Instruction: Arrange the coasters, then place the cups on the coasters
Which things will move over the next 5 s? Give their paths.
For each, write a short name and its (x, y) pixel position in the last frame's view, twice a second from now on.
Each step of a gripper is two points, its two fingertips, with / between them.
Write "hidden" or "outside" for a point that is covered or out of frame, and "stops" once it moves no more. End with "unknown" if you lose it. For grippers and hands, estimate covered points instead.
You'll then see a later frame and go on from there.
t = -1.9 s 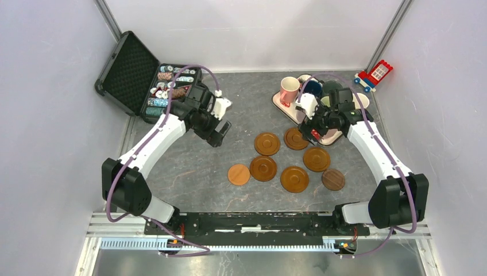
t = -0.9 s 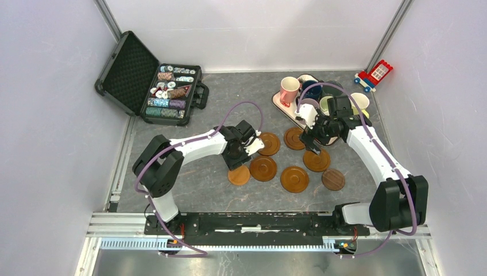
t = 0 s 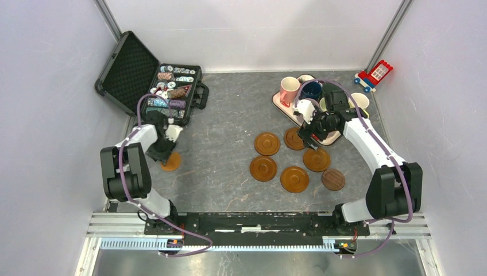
small light wooden coaster: (170, 161) (158, 162) hidden hidden hidden (154, 163) stops
robot's left gripper: (157, 160)/(165, 164) (142, 158)/(150, 162) (137, 143)/(149, 149) (215, 126)/(223, 143) (285, 159)/(286, 176) (327, 160)/(330, 170) (326, 171)/(329, 179) (322, 175)/(325, 182) (321, 174)/(324, 182) (330, 170)/(334, 179) (326, 172)/(329, 181)
robot's right gripper: (304, 145)/(313, 127) (303, 142)/(313, 125) (303, 139)/(311, 122) (303, 135)/(314, 119) (326, 101)/(344, 89) (338, 97)/(359, 88) (339, 97)/(360, 88) (341, 96)/(362, 86) stops

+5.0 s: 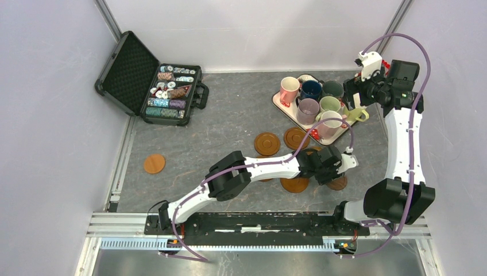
small dark wooden coaster: (336, 180) (310, 198) (270, 189) (231, 179) (195, 170) (185, 167) stops
brown rimmed coaster: (263, 168) (259, 167) (246, 160) (232, 153) (220, 146) (220, 146) (220, 146) (220, 146) (219, 149) (214, 159) (212, 165)
brown rimmed coaster: (294, 179) (286, 180) (270, 173) (255, 166) (240, 160) stops
robot's left gripper: (326, 172)/(330, 181) (304, 183)/(306, 193) (268, 174)/(269, 184) (231, 166)/(232, 176) (188, 155)/(192, 164) (173, 154)/(178, 162) (178, 141)/(185, 152) (200, 133)/(211, 141) (212, 139)/(219, 144) (206, 152)/(210, 157) (205, 156)/(209, 160)
robot's right gripper: (343, 99)/(365, 89) (342, 101)/(363, 91) (339, 102)/(359, 92) (336, 103)/(356, 93) (329, 108)/(346, 98) (321, 112)/(337, 101) (302, 118)/(315, 104) (263, 139)/(270, 123) (249, 145)/(254, 129) (250, 152)/(255, 137) (247, 158)/(251, 144)

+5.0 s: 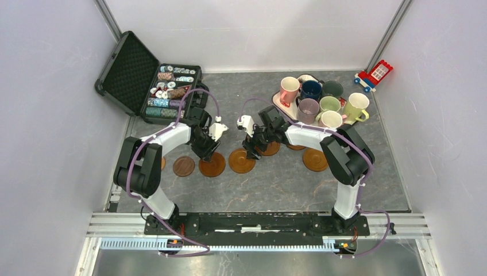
brown rimmed coaster: (267, 143) (267, 143) (267, 143) (267, 143) (266, 144) (268, 147) (269, 150) (272, 158) (274, 162) stops
brown rimmed coaster: (297, 138) (297, 138) (297, 138) (297, 138) (296, 150) (301, 156) (307, 161) (309, 164) (311, 167) stops
brown rimmed coaster: (317, 159) (317, 159) (317, 159) (317, 159) (321, 161) (328, 163) (335, 165) (337, 166) stops
robot's left gripper: (205, 156)/(209, 160) (202, 151)/(212, 161) (235, 129)/(247, 140) (253, 129)/(265, 138) (257, 131)/(269, 139) (264, 139)/(273, 146) (273, 152)/(278, 158) (277, 161)/(281, 167) (277, 166)/(283, 172) (270, 150)/(280, 161) (254, 142)/(266, 152)
robot's right gripper: (247, 157)/(251, 144) (251, 146)/(256, 133) (278, 133)/(285, 122) (290, 142)/(295, 133) (294, 155)/(297, 149) (302, 166)/(304, 161) (308, 168)/(310, 163) (309, 170)/(311, 164) (311, 176)/(315, 167) (331, 160)/(338, 152) (339, 164)/(349, 156)

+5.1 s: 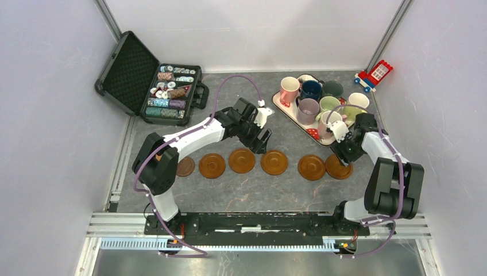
robot's left gripper: (254, 141)/(265, 152) (247, 137)/(259, 147) (245, 139)/(258, 148) (245, 137)/(258, 147) (244, 138)/(258, 148) (240, 137)/(253, 147) (237, 139)/(250, 148) (236, 140)/(249, 148) (238, 141)/(249, 148) (239, 145)/(248, 150) (240, 148)/(248, 153)
robot's right gripper: (341, 164)/(350, 156) (352, 163)/(361, 157) (344, 162)/(356, 152) (342, 165)/(356, 154) (349, 164)/(363, 153) (340, 154)/(353, 141) (316, 164)/(323, 148) (311, 169)/(318, 151) (313, 164)/(320, 148) (307, 155)/(315, 138) (283, 146)/(289, 132)

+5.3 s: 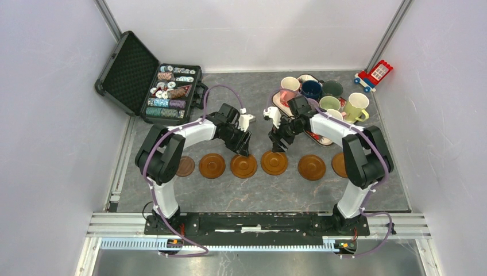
robot's left gripper: (242, 152)/(248, 156) (243, 154)/(248, 158) (243, 158)/(248, 162) (242, 155)/(251, 164) (237, 152)/(245, 166) (242, 153)/(246, 168) (242, 153)/(245, 168) (242, 152)/(245, 165) (236, 144)/(242, 158) (216, 141)/(223, 150) (212, 141)/(218, 149)
robot's right gripper: (272, 151)/(277, 138) (270, 156)/(273, 145) (274, 159)/(275, 152) (277, 164)/(278, 156) (276, 167)/(278, 155) (276, 166)/(279, 154) (278, 166)/(281, 153) (278, 166)/(281, 153) (277, 163)/(280, 150) (272, 153)/(276, 139) (272, 151)/(276, 136)

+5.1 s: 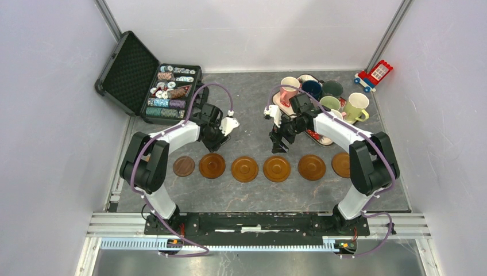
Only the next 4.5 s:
white tray with red pattern: (317, 109) (317, 109) (317, 109) (317, 109) (317, 109) (317, 109) (317, 109) (317, 109) (315, 108) (301, 108)
salmon pink mug: (289, 90) (289, 90) (289, 90) (289, 90) (289, 90) (289, 90) (289, 90) (289, 90) (287, 90) (272, 98)
dark blue mug: (310, 91) (310, 91) (310, 91) (310, 91) (310, 91) (310, 91) (310, 91) (310, 91) (309, 90) (292, 93)
dark green mug: (331, 90) (331, 90) (331, 90) (331, 90) (331, 90) (331, 90) (331, 90) (331, 90) (329, 89) (311, 86)
purple mug: hidden hidden hidden (307, 111) (307, 111) (307, 111) (307, 111) (307, 111) (307, 110) (297, 112)
light green mug: (329, 107) (329, 107) (329, 107) hidden (329, 107) (329, 107) (329, 107) (329, 107) (328, 105) (315, 103)
yellow-green mug: (356, 107) (356, 107) (356, 107) (356, 107) (356, 107) (356, 107) (356, 106) (355, 106) (353, 102) (336, 94)
robot's left gripper: (212, 141)/(217, 149) (211, 142)/(216, 152) (210, 144)/(215, 156) (211, 121)/(223, 136) (225, 109)/(238, 120) (255, 97)/(268, 102) (263, 102)/(273, 102) (269, 101)/(276, 100) (274, 102)/(276, 102) (262, 112)/(264, 111)
robot's right gripper: (272, 151)/(276, 137) (272, 151)/(276, 136) (272, 150)/(276, 135) (293, 122)/(304, 106) (330, 105)/(345, 91) (359, 122)/(376, 121) (353, 129)/(365, 133) (343, 129)/(352, 133) (345, 128)/(348, 129) (339, 117)/(339, 117)

